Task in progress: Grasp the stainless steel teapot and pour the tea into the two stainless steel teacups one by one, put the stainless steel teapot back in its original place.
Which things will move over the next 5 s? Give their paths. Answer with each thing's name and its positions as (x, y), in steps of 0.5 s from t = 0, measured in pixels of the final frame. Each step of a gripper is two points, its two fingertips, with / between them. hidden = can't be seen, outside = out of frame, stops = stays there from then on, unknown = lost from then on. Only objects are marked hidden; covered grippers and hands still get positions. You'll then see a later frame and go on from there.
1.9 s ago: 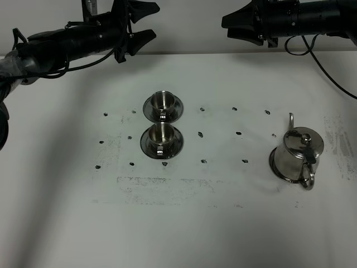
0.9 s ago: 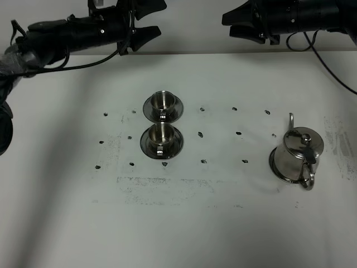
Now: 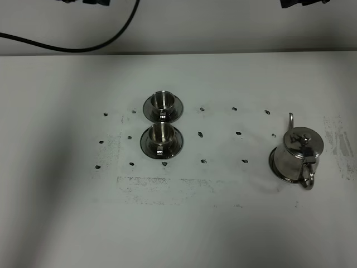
left gripper: (109, 0)/(108, 5) (68, 19)/(66, 30) outside outside outside outside outside outside outside outside outside
right gripper: (282, 4)/(302, 3) (306, 19)/(322, 18) (328, 50)/(334, 60) (319, 101)/(330, 77) (323, 89)/(340, 69) (324, 80)/(346, 61) (324, 76)/(346, 59) (324, 80)/(345, 62) (324, 100)/(345, 87) (319, 129)/(340, 122) (309, 144)/(323, 132)

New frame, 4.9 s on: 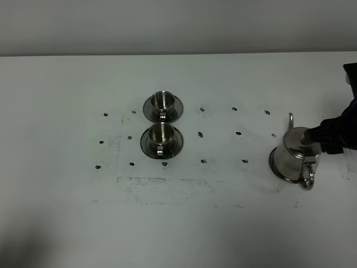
stainless steel teapot: (298, 155) (298, 155) (298, 155) (298, 155) (298, 155) (298, 153) (298, 149) (298, 146) (298, 135) (285, 112) (256, 91)
right gripper: (310, 143)/(324, 131) (302, 149)/(317, 139) (301, 155)/(316, 146) (300, 161)/(315, 152) (300, 166)/(315, 159) (298, 170)/(311, 164) (302, 170)/(312, 166) (304, 170)/(313, 166) (307, 161)/(314, 157) (302, 138)/(308, 134) (281, 109)/(285, 104)

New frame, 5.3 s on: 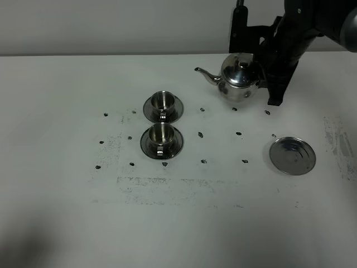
stainless steel teapot: (237, 77) (215, 62) (205, 60) (199, 64) (200, 68) (200, 66) (199, 66) (198, 64) (197, 63) (194, 65) (193, 65)
right gripper: (262, 85)/(264, 80) (240, 64)/(241, 59) (228, 60)/(229, 55) (222, 62)/(222, 57) (221, 64)/(220, 59) (220, 61)/(218, 56) (217, 59)/(216, 54) (216, 57)/(214, 52) (214, 55)/(212, 50) (211, 56)/(209, 52) (210, 57)/(208, 52)

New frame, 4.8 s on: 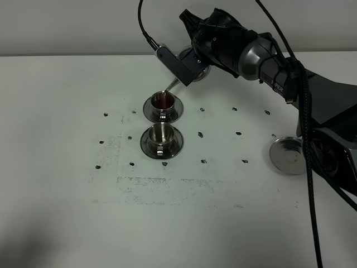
stainless steel teapot: (192, 65) (194, 65) (195, 64) (196, 64) (196, 65) (195, 64) (198, 56) (202, 60) (204, 78) (204, 94) (204, 104)
right gripper: (209, 57)/(208, 52) (210, 56)/(209, 52) (211, 56)/(209, 51) (211, 55)/(210, 51) (212, 56)/(210, 52) (214, 59)/(213, 54) (220, 60)/(222, 55) (225, 74)/(228, 70) (227, 100)/(231, 95) (228, 113)/(232, 108) (229, 116)/(232, 111)

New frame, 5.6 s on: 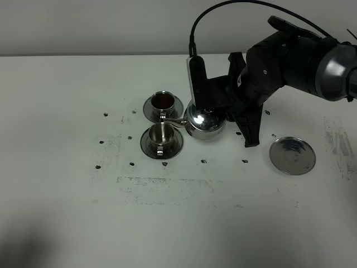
stainless steel teapot: (203, 117) (206, 109) (207, 107) (207, 105) (206, 104) (205, 102) (201, 101) (201, 98) (200, 99) (199, 98) (197, 96)
right gripper: (230, 119)/(231, 114) (230, 108)/(230, 102) (229, 104)/(228, 98) (228, 101)/(227, 96) (226, 99)/(225, 94) (224, 97)/(222, 92) (220, 94)/(218, 89) (219, 91)/(217, 86) (218, 91)/(216, 86) (215, 89)/(214, 84) (213, 87)/(211, 83)

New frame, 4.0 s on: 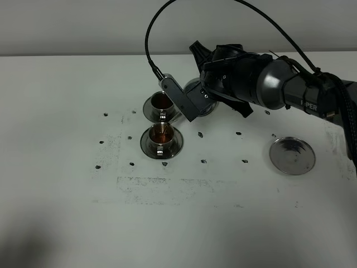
stainless steel teapot: (200, 99) (199, 98) (197, 96) (197, 95) (197, 94) (197, 93) (196, 93) (195, 96) (200, 99) (201, 102) (208, 126)
right gripper: (218, 91)/(216, 86) (215, 89)/(214, 84) (213, 87)/(211, 83) (212, 86)/(210, 81) (212, 84)/(209, 80) (211, 83)/(209, 79) (211, 83)/(209, 78) (211, 86)/(209, 82) (220, 94)/(219, 89) (227, 109)/(228, 104) (234, 150)/(239, 146)

